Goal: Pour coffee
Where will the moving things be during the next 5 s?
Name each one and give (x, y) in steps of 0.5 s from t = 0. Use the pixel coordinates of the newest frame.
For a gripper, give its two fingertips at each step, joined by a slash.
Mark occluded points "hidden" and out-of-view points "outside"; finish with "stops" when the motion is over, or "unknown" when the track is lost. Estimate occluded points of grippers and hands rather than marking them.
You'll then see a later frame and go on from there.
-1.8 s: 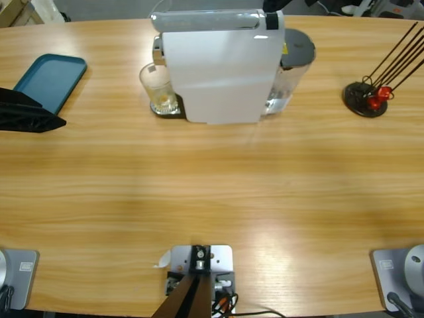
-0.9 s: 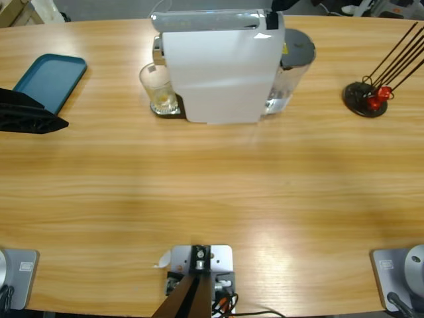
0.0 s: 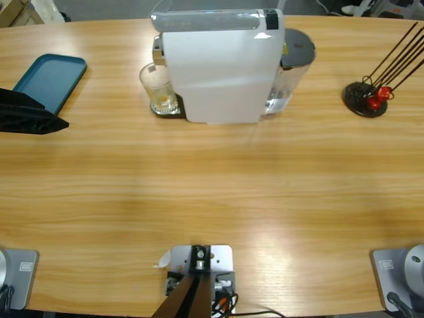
robot's left gripper: (20, 100)/(40, 119) (29, 91)/(47, 116) (55, 94)/(73, 126) (55, 99)/(77, 131) (44, 94)/(72, 123) (41, 91)/(70, 120) (40, 89)/(70, 118) (40, 88)/(70, 117) (41, 88)/(70, 117) (43, 89)/(72, 118) (44, 91)/(73, 119)
robot's right gripper: outside (301, 116)/(333, 78) (322, 156)/(349, 115) (320, 156)/(347, 116) (315, 158)/(341, 119) stops

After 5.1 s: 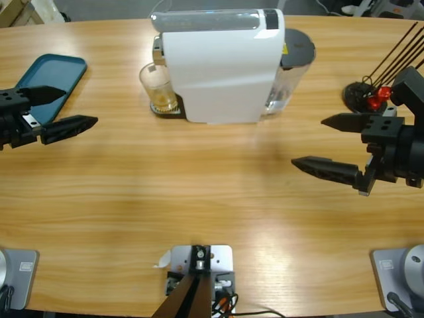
robot's left gripper: (47, 91)/(76, 120) (48, 91)/(77, 119) (50, 92)/(79, 120) (50, 92)/(80, 121) (52, 88)/(83, 118) (70, 84)/(101, 112) (115, 74)/(145, 97) (135, 78)/(160, 99) (132, 81)/(157, 101) (139, 75)/(162, 94) (148, 79)/(159, 88)

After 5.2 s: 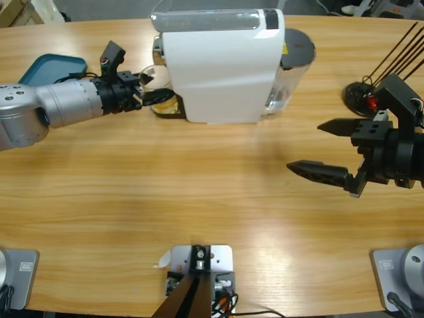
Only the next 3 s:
clear glass cup: (159, 89) (111, 85) (68, 81) (46, 81) (29, 79) (31, 76) (31, 76)
robot's left gripper: (149, 79)/(160, 88) (112, 87)/(124, 95) (39, 72)/(56, 75) outside/(13, 63) (4, 74)/(29, 72) (11, 85)/(45, 82) (9, 37)/(46, 58)

